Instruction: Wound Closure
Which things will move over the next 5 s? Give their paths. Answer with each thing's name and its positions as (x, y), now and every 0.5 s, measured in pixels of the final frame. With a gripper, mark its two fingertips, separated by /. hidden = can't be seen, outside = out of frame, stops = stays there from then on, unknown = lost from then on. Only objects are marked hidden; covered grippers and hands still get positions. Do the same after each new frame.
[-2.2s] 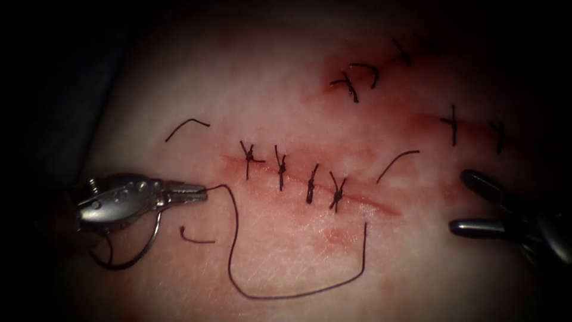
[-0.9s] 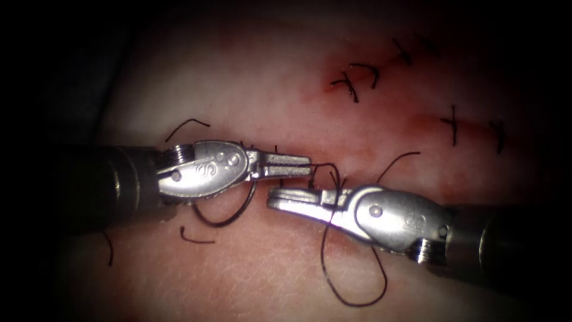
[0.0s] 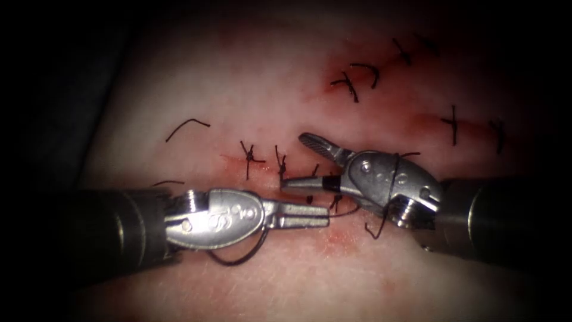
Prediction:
curved suture needle: (241, 256) (231, 206) (216, 227) (204, 222) (192, 196) (188, 224) (207, 228) (257, 179) (259, 182) (268, 231) (290, 234)
long black suture thread: (375, 197) (372, 195) (375, 201) (372, 190) (367, 176) (371, 201) (374, 199) (377, 190) (380, 190) (394, 210) (408, 208)
left gripper: (328, 211)/(328, 222) (321, 156)/(321, 166) (302, 180)/(302, 190) (285, 172)/(285, 182) (271, 148)/(271, 157) (272, 198)/(272, 207) (292, 186)/(292, 196) (346, 136)/(346, 146) (341, 159)/(341, 167) (363, 215)/(362, 224) (383, 216)/(383, 225)
right gripper: (282, 184)/(301, 136) (299, 223)/(320, 172) (325, 211)/(341, 161) (324, 212)/(342, 160) (316, 214)/(334, 162) (324, 193)/(340, 150) (330, 207)/(345, 160) (323, 240)/(327, 189) (322, 206)/(326, 175) (335, 210)/(358, 178) (377, 193)/(406, 160)

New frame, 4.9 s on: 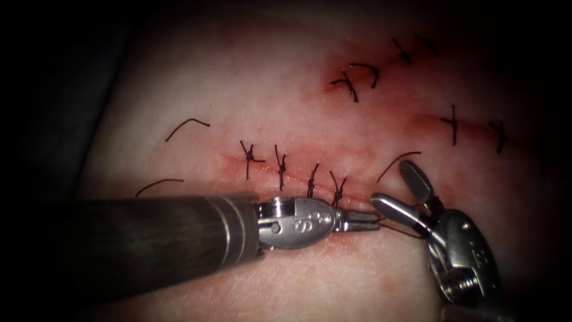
curved suture needle: (286, 235) (308, 230) (302, 233) (287, 176) (296, 115) (309, 79) (306, 52) (304, 32) (288, 34) (250, 86) (227, 158)
long black suture thread: (407, 210) (411, 200) (404, 200) (389, 185) (378, 157) (377, 140) (370, 131) (364, 133) (365, 138) (381, 138) (376, 154)
left gripper: (379, 217)/(379, 226) (398, 209)/(398, 219) (391, 205)/(391, 214) (373, 131)/(372, 140) (379, 56)/(378, 64) (382, 22)/(382, 30) outside outside outside (325, 42)/(323, 50) (313, 114)/(311, 124)
right gripper: (373, 198)/(402, 163) (392, 175)/(420, 149) (387, 158)/(393, 150) (373, 190)/(380, 182) (366, 220)/(372, 213) (361, 232)/(368, 226) (363, 244)/(370, 238) (354, 253)/(363, 247) (348, 264)/(357, 257) (329, 298)/(364, 260) (347, 254)/(371, 226)

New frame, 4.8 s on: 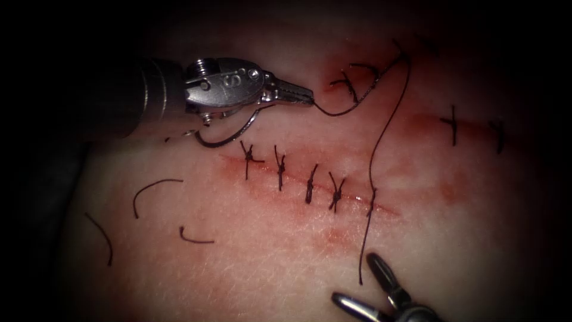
curved suture needle: (229, 137) (225, 189) (249, 200) (261, 203) (257, 195) (253, 196) (252, 197) (253, 200) (257, 204) (206, 240) hidden
long black suture thread: (380, 143) (369, 170) (376, 179) (377, 189) (369, 198) (366, 206) (365, 213) (366, 216) (368, 219) (357, 219) (354, 229)
left gripper: (313, 94)/(311, 104) (313, 144)/(312, 155) (332, 165)/(331, 173) (344, 171)/(342, 179) (341, 159)/(339, 169) (335, 162)/(333, 171) (332, 165)/(329, 174) (330, 171)/(329, 179) (327, 183)/(325, 192) (307, 229)/(307, 237) outside
right gripper: (333, 296)/(370, 255) (367, 191)/(374, 182) (342, 174)/(345, 165) (328, 184)/(330, 180) (332, 227)/(340, 239) (332, 247)/(358, 274) (331, 262)/(368, 296) (331, 267)/(367, 299) (344, 275)/(350, 282) (355, 252)/(361, 260) (362, 223)/(368, 231)

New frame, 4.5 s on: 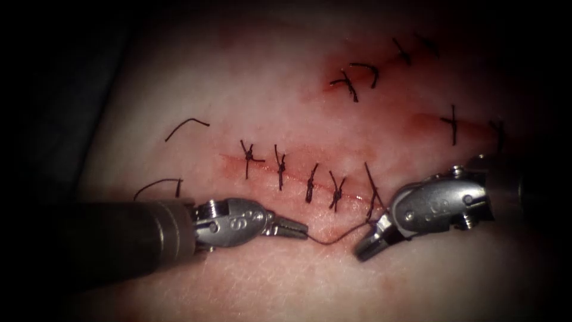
curved suture needle: (206, 240) hidden hidden hidden hidden hidden hidden (219, 228) (237, 209) (243, 184) (261, 207)
long black suture thread: (357, 219) (354, 229) (351, 240) (348, 247) (346, 245) (347, 242) (364, 231) (380, 220) (368, 194) (382, 175) (375, 196)
left gripper: (307, 229)/(307, 237) outside outside outside outside outside outside (336, 258)/(332, 269) (330, 203)/(325, 215) (332, 152)/(331, 163) (347, 182)/(346, 191)
right gripper: (355, 252)/(361, 260) (362, 223)/(368, 231) (369, 194)/(375, 202) (374, 169)/(380, 177) (373, 162)/(379, 170) (372, 160)/(377, 167) (373, 153)/(376, 162) (374, 147)/(375, 157) (334, 183)/(335, 193) (343, 209)/(344, 220) (317, 210)/(319, 200)

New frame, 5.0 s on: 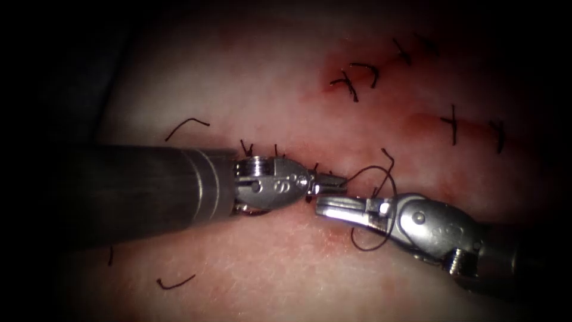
curved suture needle: (261, 207) (268, 216) (276, 225) (285, 232) (290, 234) (289, 236) (283, 216) (276, 183) (273, 147) (288, 102) (303, 56)
long black suture thread: (375, 196) (387, 199) (399, 203) (409, 205) (411, 206) (408, 205) (398, 197) (385, 184) (373, 170) (370, 148) (368, 125)
left gripper: (347, 182)/(346, 191) (354, 193)/(354, 203) (361, 205)/(361, 215) (371, 216)/(370, 225) (376, 219)/(376, 228) (374, 222)/(374, 231) (370, 194)/(370, 203) (363, 146)/(363, 154) (358, 107)/(357, 115) outside outside
right gripper: (317, 210)/(319, 200) (338, 195)/(348, 182) (359, 179)/(377, 163) (376, 166)/(404, 146) (371, 170)/(408, 147) (363, 168)/(401, 145) (361, 172)/(391, 152) (363, 182)/(380, 169) (363, 193)/(371, 186) (357, 208)/(366, 201) (352, 222)/(362, 216)

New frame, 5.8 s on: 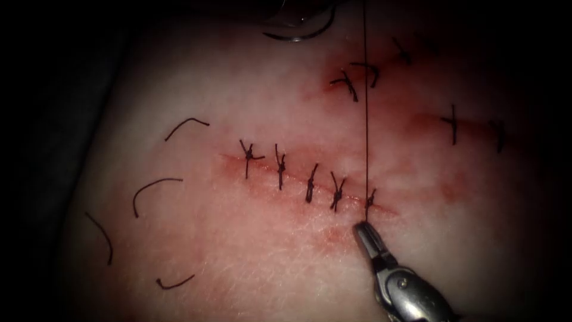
curved suture needle: (303, 32) (250, 95) (197, 157) (156, 194) (146, 217) (149, 245) (150, 274) (152, 304) hidden hidden hidden
long black suture thread: (366, 121) (366, 132) (366, 143) (335, 167) (315, 187) (308, 204) (310, 223) (312, 243) (354, 272) (405, 302) (420, 288)
left gripper: outside outside (277, 100)/(277, 109) (234, 132)/(234, 143) (230, 159)/(230, 172) (234, 191)/(234, 205) (238, 230)/(238, 244) (242, 269)/(242, 284) (254, 286)/(253, 299) (267, 297)/(266, 309) (316, 267)/(315, 278)
right gripper: (356, 228)/(365, 222) (364, 240)/(387, 220) (372, 252)/(409, 217) (370, 217)/(404, 182) (336, 196)/(374, 163) (340, 161)/(351, 150) (330, 167)/(352, 146) (320, 173)/(354, 142) (337, 175)/(372, 140) (360, 175)/(395, 138) (425, 146)/(461, 111)

